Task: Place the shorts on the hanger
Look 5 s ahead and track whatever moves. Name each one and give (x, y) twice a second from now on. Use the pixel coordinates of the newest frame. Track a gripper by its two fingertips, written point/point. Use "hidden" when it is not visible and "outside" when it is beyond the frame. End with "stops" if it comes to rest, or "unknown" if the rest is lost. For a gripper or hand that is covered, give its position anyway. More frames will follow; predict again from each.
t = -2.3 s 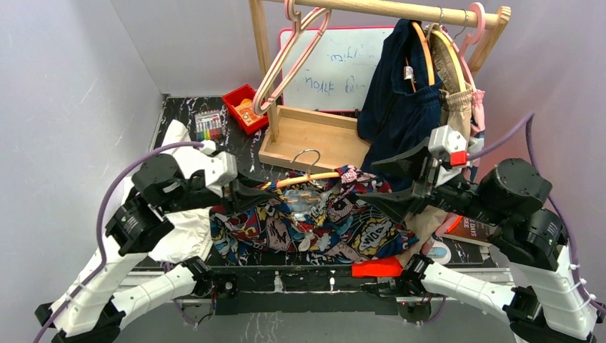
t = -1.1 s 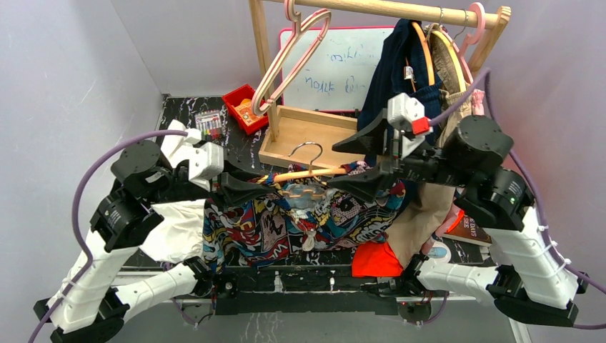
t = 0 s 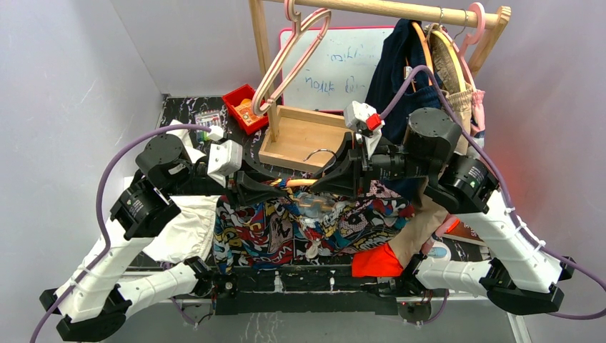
colorful comic-print shorts: (310, 223) (311, 222) (314, 220) (315, 209) (315, 199) (307, 201) (314, 212) (328, 219) stops
orange hanger with metal hook: (327, 192) (327, 192) (330, 189) (338, 182) (345, 176) (353, 176) (346, 179) (350, 185) (347, 186) stops
robot's left gripper: (288, 184)/(288, 188) (288, 183)/(288, 187) (265, 150)/(278, 189) (126, 144)/(166, 179) (117, 144)/(159, 173) (139, 141)/(179, 172) (200, 128)/(231, 166) (260, 134)/(277, 167) (281, 137)/(290, 158) (291, 149)/(296, 169) (293, 159)/(295, 168)
robot's right gripper: (309, 187)/(309, 181) (310, 188)/(310, 182) (317, 180)/(317, 177) (340, 123)/(341, 118) (311, 160)/(312, 157) (341, 144)/(341, 139) (312, 168)/(313, 165) (321, 171)/(322, 168) (318, 173)/(319, 170) stops

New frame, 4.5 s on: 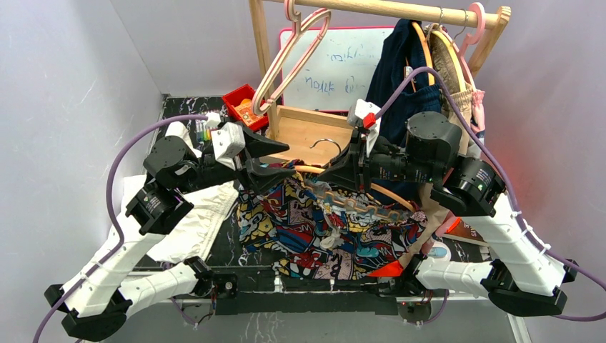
colorful comic-print shorts: (329, 223) (329, 223) (329, 223) (328, 222) (328, 222) (327, 223) (327, 224) (328, 226) (329, 230) (312, 220) (293, 209)
orange hanger with metal hook: (345, 188) (345, 188) (346, 188) (346, 189) (346, 189) (338, 191) (339, 192) (340, 193) (344, 194) (317, 178) (293, 168)
robot's left gripper: (290, 148)/(296, 168) (293, 158)/(296, 168) (292, 161)/(292, 161) (271, 163)/(271, 163) (268, 150)/(281, 186) (285, 155)/(290, 196) (274, 160)/(280, 201) (303, 170)/(303, 188) (305, 186)/(305, 188) (280, 177)/(281, 180) (260, 174)/(261, 176)
robot's right gripper: (318, 174)/(318, 171) (317, 174)/(318, 171) (318, 175)/(319, 172) (324, 177)/(325, 174) (321, 176)/(322, 173) (314, 180)/(314, 177) (316, 181)/(316, 178) (317, 184)/(317, 180) (320, 186)/(320, 182) (340, 179)/(350, 153) (351, 144)/(369, 134)

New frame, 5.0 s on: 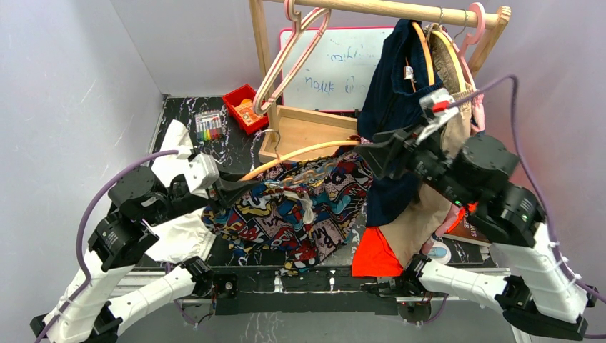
colorful comic-print shorts: (292, 208) (292, 208) (293, 209) (296, 205) (298, 203) (301, 211) (312, 221) (315, 223) (319, 225) (324, 219) (316, 197)
orange hanger with metal hook: (292, 167) (292, 166) (292, 166) (294, 164) (296, 168) (298, 181) (309, 191) (317, 192) (322, 194) (327, 187) (345, 168)
robot's left gripper: (260, 174)/(261, 176) (263, 173)/(264, 175) (263, 174)/(264, 176) (263, 173)/(263, 175) (267, 166)/(268, 168) (267, 170)/(268, 172) (273, 190)/(273, 192) (285, 189)/(286, 192) (288, 188)/(288, 190) (290, 188)/(290, 192) (198, 140)/(221, 192)
robot's right gripper: (353, 145)/(371, 135) (356, 133)/(371, 130) (355, 137)/(364, 135) (357, 137)/(357, 137) (345, 132)/(345, 132) (329, 156)/(344, 139) (334, 170)/(341, 142) (306, 186)/(307, 170) (308, 186)/(308, 176) (307, 185)/(307, 183) (343, 152)/(343, 149)

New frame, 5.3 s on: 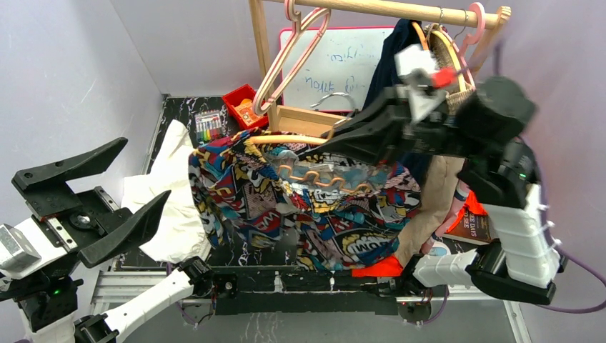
colorful comic-print shorts: (303, 196) (302, 214) (322, 230) (317, 197) (321, 200) (323, 202) (318, 203) (328, 201) (346, 200) (364, 211) (354, 161)
orange hanger with metal hook: (321, 159) (336, 176) (339, 188) (368, 173) (349, 174) (342, 170) (362, 177) (363, 172) (362, 166) (374, 168) (371, 105)
robot's left gripper: (124, 137)/(165, 184) (138, 134)/(179, 175) (200, 142)/(231, 174) (182, 152)/(216, 176) (171, 153)/(206, 173) (166, 155)/(202, 173) (154, 153)/(192, 169) (145, 156)/(184, 169) (179, 160)/(215, 174) (199, 168)/(231, 182) (216, 175)/(245, 189)
robot's right gripper: (322, 142)/(322, 140) (330, 157)/(330, 154) (327, 173)/(327, 171) (329, 141)/(329, 138) (338, 156)/(339, 153) (327, 161)/(328, 159) (397, 168)/(397, 164) (335, 151)/(336, 149) (354, 145)/(355, 143) (368, 149)/(370, 147) (364, 75)/(367, 75)

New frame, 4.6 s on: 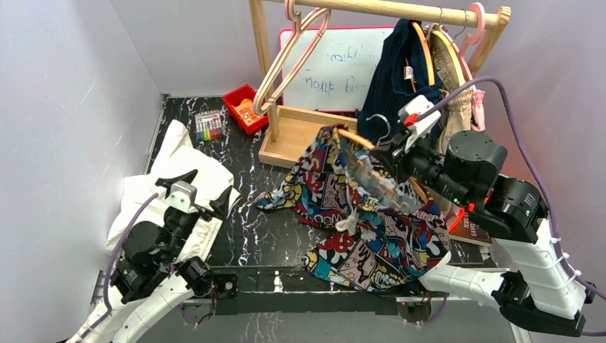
colorful comic-print shorts: (367, 213) (351, 148) (357, 147) (379, 122) (376, 119) (364, 122) (353, 136) (348, 152) (353, 141) (357, 140) (363, 156)
orange hanger with metal hook: (377, 169) (369, 90) (384, 91) (411, 71) (402, 73) (383, 86) (371, 101) (370, 109) (375, 87) (377, 82) (375, 110)
robot's left gripper: (200, 169)/(232, 183) (216, 175)/(245, 189) (214, 175)/(244, 188) (218, 174)/(247, 186) (216, 174)/(245, 185) (220, 175)/(249, 187) (220, 175)/(249, 187) (222, 175)/(251, 187) (225, 175)/(253, 188) (224, 175)/(252, 189) (227, 150)/(255, 172)
robot's right gripper: (370, 147)/(372, 145) (365, 72)/(367, 71) (373, 73)/(375, 73) (415, 51)/(418, 51) (405, 52)/(408, 52) (378, 66)/(381, 65) (379, 84)/(381, 83) (370, 97)/(372, 96) (368, 59)/(371, 59) (378, 69)/(380, 68) (370, 100)/(372, 100)

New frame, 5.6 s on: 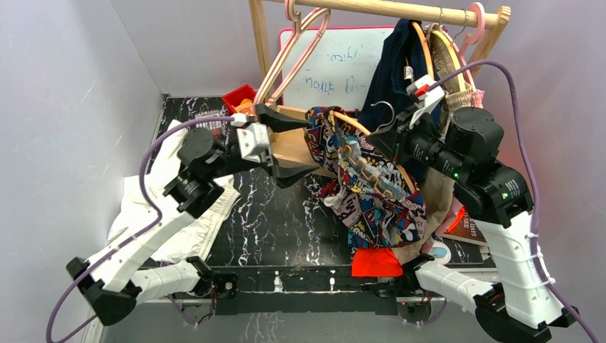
colorful comic-print shorts: (370, 179) (367, 188) (369, 192) (370, 198) (378, 206) (377, 207) (375, 207) (375, 205) (377, 188) (365, 159) (361, 134)
orange hanger with metal hook: (370, 153) (372, 164) (371, 168) (370, 171) (371, 173) (366, 171) (362, 171) (366, 169) (383, 143) (383, 97) (382, 64)
robot's left gripper: (310, 125)/(320, 164) (343, 126)/(342, 163) (354, 132)/(353, 160) (358, 141)/(358, 144) (360, 148)/(360, 149) (353, 145)/(353, 147) (348, 146)/(348, 147) (342, 146)/(342, 147) (329, 117)/(340, 158) (278, 132)/(299, 174) (281, 171)/(296, 205)
robot's right gripper: (368, 135)/(369, 134) (367, 147)/(369, 146) (363, 149)/(364, 148) (363, 152)/(364, 151) (360, 159)/(369, 151) (358, 155)/(368, 147) (352, 152)/(359, 147) (348, 153)/(349, 152) (365, 140)/(367, 138) (381, 105)/(384, 104) (370, 60)/(373, 59)

